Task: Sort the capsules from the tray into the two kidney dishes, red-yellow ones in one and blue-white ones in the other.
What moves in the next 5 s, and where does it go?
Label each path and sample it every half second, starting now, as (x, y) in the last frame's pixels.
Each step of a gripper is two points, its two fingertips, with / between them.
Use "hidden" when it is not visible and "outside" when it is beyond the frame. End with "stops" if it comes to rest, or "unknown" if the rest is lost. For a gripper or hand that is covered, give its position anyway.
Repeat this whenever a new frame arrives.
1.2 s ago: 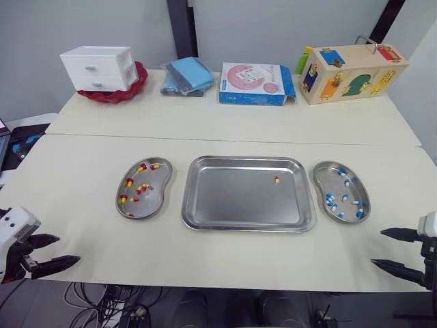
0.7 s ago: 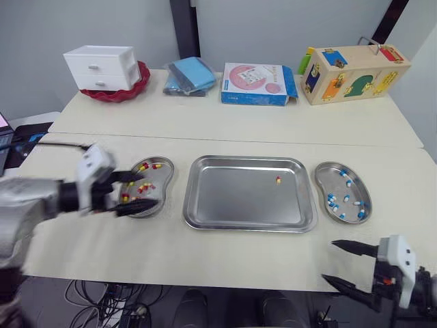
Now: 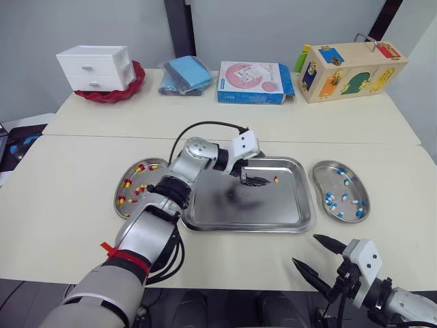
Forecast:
red-yellow capsule: (277, 180) (277, 180) (277, 180) (279, 181) (281, 182) (281, 182) (281, 182) (283, 185) (287, 188) stops
left gripper: (266, 156)/(270, 182) (277, 172)/(280, 189) (281, 173)/(285, 189) (280, 175)/(284, 187) (280, 178)/(282, 185) (280, 176)/(283, 187) (281, 176)/(285, 191) (281, 179)/(285, 192) (280, 180)/(284, 190) (283, 175)/(289, 192) (292, 182)/(298, 196)

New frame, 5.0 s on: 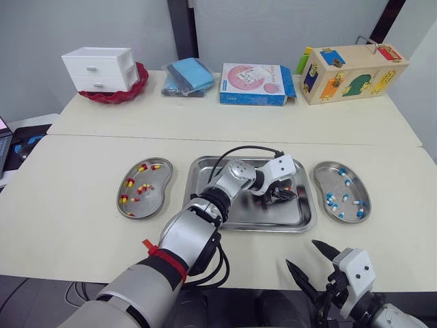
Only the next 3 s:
red-yellow capsule: (287, 189) hidden hidden hidden hidden (149, 176) (155, 165)
left gripper: (292, 182)/(298, 196) (290, 187)/(292, 191) (276, 170)/(278, 174) (190, 170)/(193, 174) (152, 178)/(153, 180) (140, 169)/(157, 181) (131, 179)/(153, 192)
right gripper: (311, 241)/(285, 259) (311, 240)/(285, 258) (307, 238)/(285, 266) (301, 236)/(287, 269) (300, 231)/(288, 264) (299, 229)/(287, 262) (316, 227)/(304, 258)

